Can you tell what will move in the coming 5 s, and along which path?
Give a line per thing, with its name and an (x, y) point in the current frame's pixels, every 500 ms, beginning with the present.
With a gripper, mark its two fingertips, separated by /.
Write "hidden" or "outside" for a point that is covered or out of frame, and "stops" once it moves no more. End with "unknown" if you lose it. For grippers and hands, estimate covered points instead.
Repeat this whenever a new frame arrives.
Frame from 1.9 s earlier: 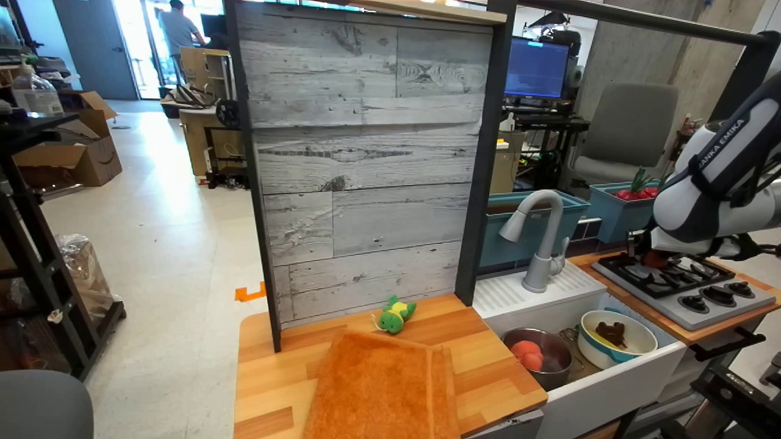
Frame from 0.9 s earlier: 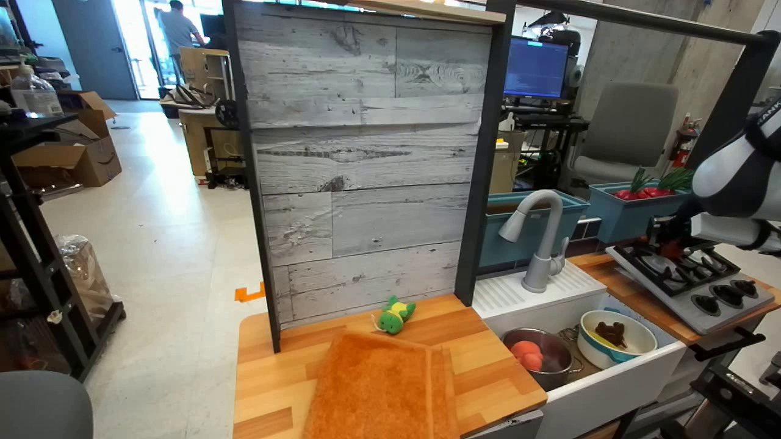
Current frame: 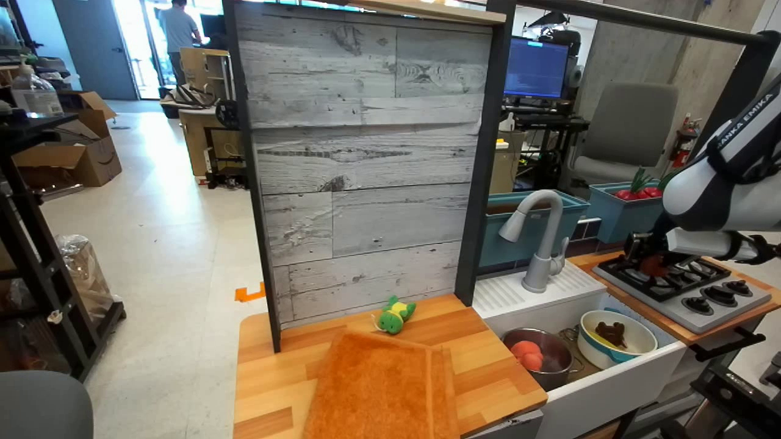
orange-brown plush toy: (654, 263) (652, 255) (644, 253) (635, 263) (630, 295) (616, 331) (611, 334) stops
gripper: (657, 273)/(635, 270) (650, 263)/(639, 261) (646, 245)/(638, 244) (631, 272)/(626, 272) (627, 305)/(623, 305) (639, 310)/(623, 313) (662, 296)/(629, 305) (694, 245)/(668, 258) (600, 200)/(576, 201) (603, 206)/(579, 208) (552, 228)/(516, 239)

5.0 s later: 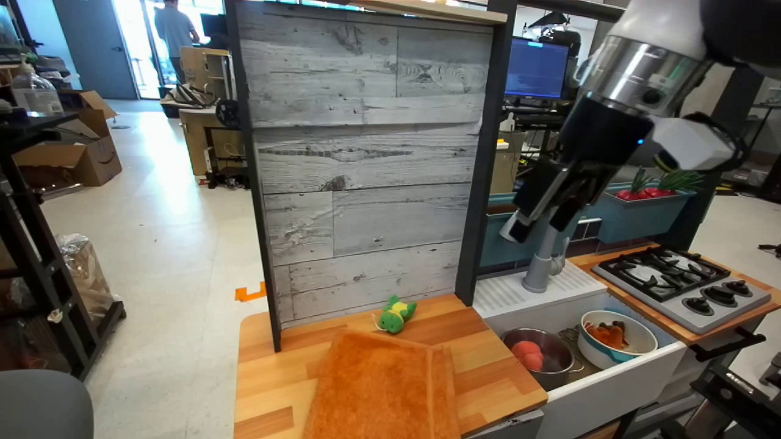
green plush toy: (395, 316) (395, 316) (395, 316) (395, 316) (395, 316) (393, 315) (396, 313) (419, 305) (458, 310) (495, 322) (532, 331)
gripper: (552, 228)/(516, 239) (477, 243)/(432, 256) (476, 254)/(428, 264) (437, 300)/(382, 306) (414, 301)/(363, 303) (415, 323)/(372, 325) (399, 326)/(384, 326) (432, 313)/(422, 312) (455, 327)/(445, 325) (507, 330)/(496, 328) (542, 342)/(531, 339)

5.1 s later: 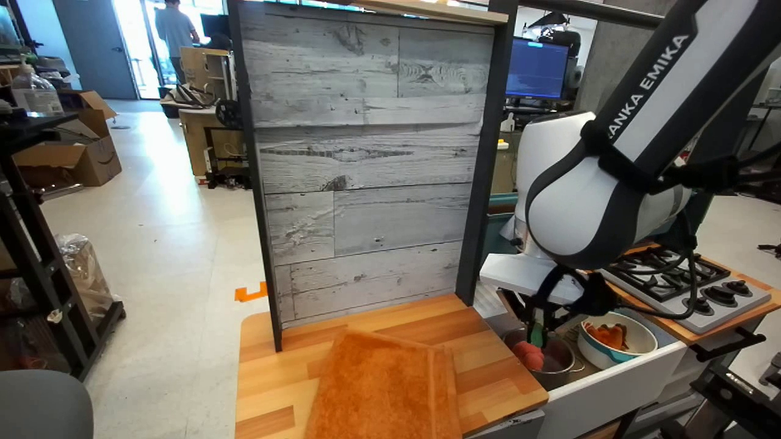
green plush toy: (537, 332) (536, 352) (541, 359) (549, 359) stops
gripper: (543, 343)/(532, 340) (547, 364)/(530, 357) (551, 352)/(509, 325) (552, 313)/(500, 288) (569, 308)/(512, 295) (526, 266)/(471, 261) (495, 253)/(444, 244) (492, 281)/(440, 294) (426, 297)/(370, 328) (413, 322)/(355, 357) (383, 354)/(323, 393)

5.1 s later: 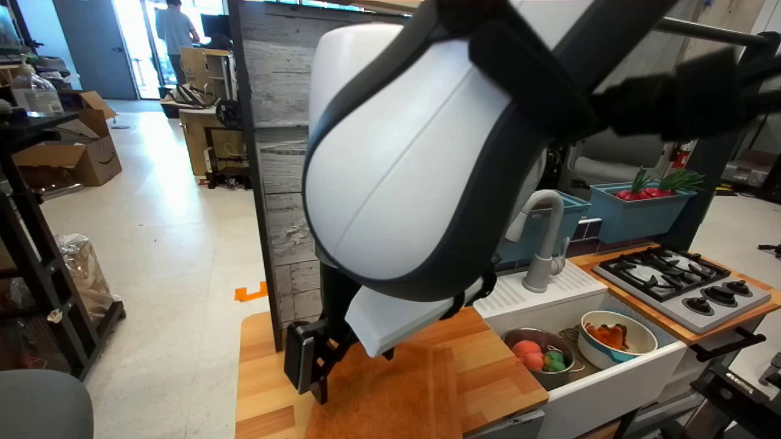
orange towel: (383, 390) (383, 390) (392, 395) (450, 384) (442, 357) (333, 410) (389, 381) (440, 349) (393, 379) (370, 396) (446, 365)
gripper: (384, 354)/(324, 393) (394, 385)/(339, 427) (398, 398)/outside (462, 379)/(411, 398) (448, 352)/(398, 356) (318, 388)/(246, 404) (396, 363)/(342, 365) (439, 342)/(389, 340) (345, 410)/(275, 429) (398, 391)/(338, 403) (463, 351)/(411, 351)

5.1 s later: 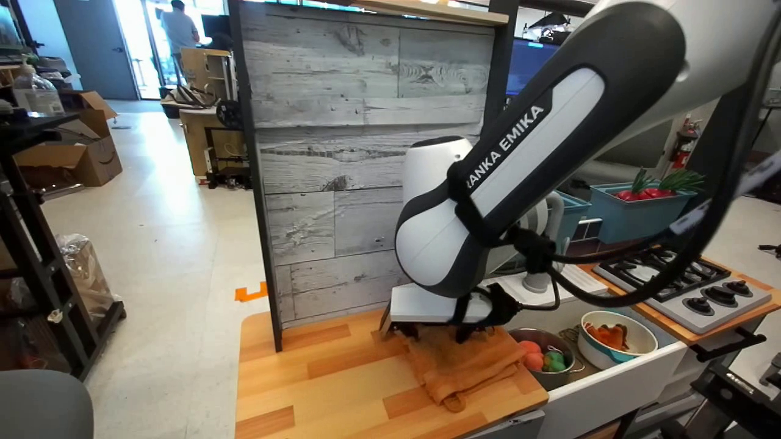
orange towel: (456, 361) (345, 403) (371, 398) (415, 385) (402, 391) (382, 401) (422, 389) (403, 390) (397, 387) (426, 374) (439, 365)
gripper: (462, 351)/(411, 351) (365, 404)/(297, 419) (358, 423)/outside (448, 369)/(394, 367) (417, 390)/(358, 396) (374, 414)/(308, 433) (466, 365)/(413, 369) (489, 353)/(438, 350) (360, 390)/(295, 390) (396, 386)/(338, 380) (455, 363)/(405, 347)

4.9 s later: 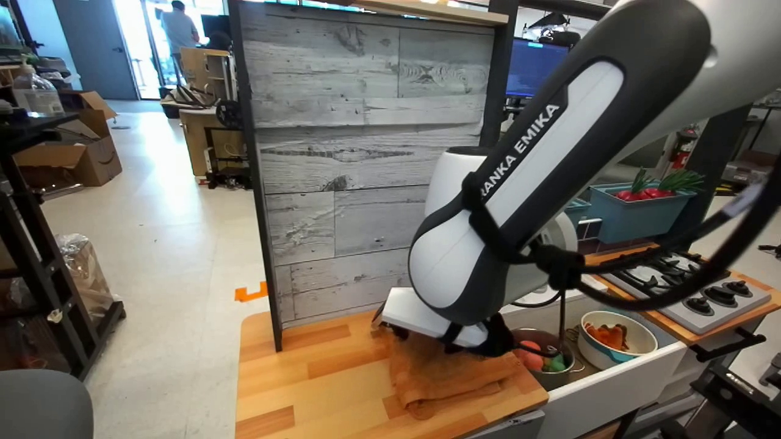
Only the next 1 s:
orange towel: (447, 365) (419, 366) (392, 368)
gripper: (449, 365)/(398, 350) (423, 375)/(369, 362) (393, 306)/(339, 290)

